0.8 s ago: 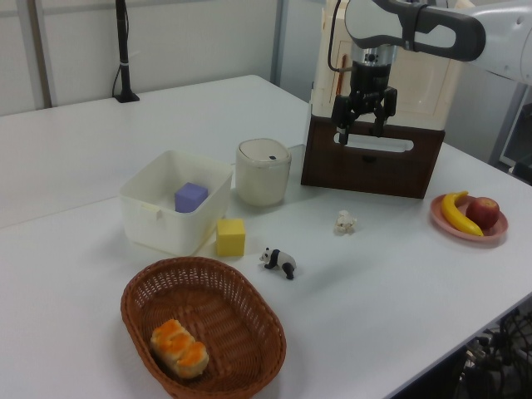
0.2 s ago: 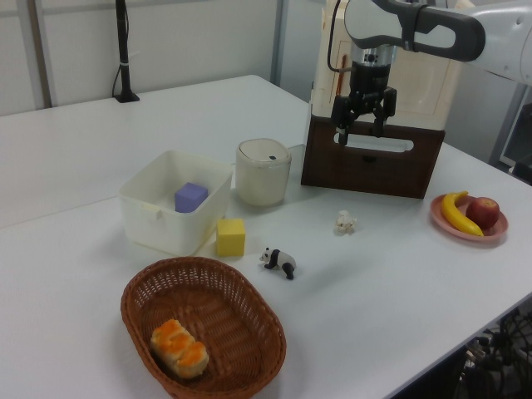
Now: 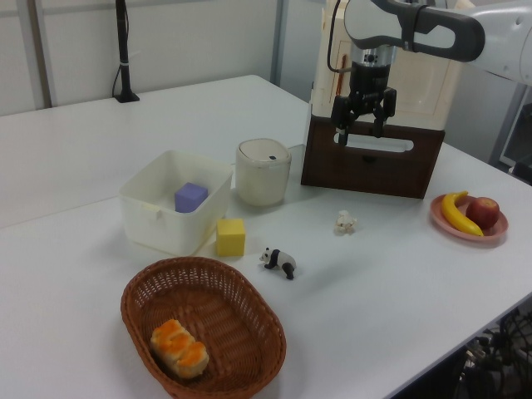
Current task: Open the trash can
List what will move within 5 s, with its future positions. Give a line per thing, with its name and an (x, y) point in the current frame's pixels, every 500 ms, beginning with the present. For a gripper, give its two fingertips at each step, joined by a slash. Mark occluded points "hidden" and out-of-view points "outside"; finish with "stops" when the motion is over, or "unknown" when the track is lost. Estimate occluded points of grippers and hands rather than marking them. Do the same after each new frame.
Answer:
gripper: (375, 137)/(344, 143) (374, 139)/(343, 146) (373, 145)/(343, 152) (372, 161)/(344, 172) (368, 185)/(342, 197) (366, 181)/(341, 193) (341, 154)/(318, 159) (290, 146)/(278, 148) (264, 150)/(258, 151) (264, 153)/(258, 155) (269, 139)/(263, 140)

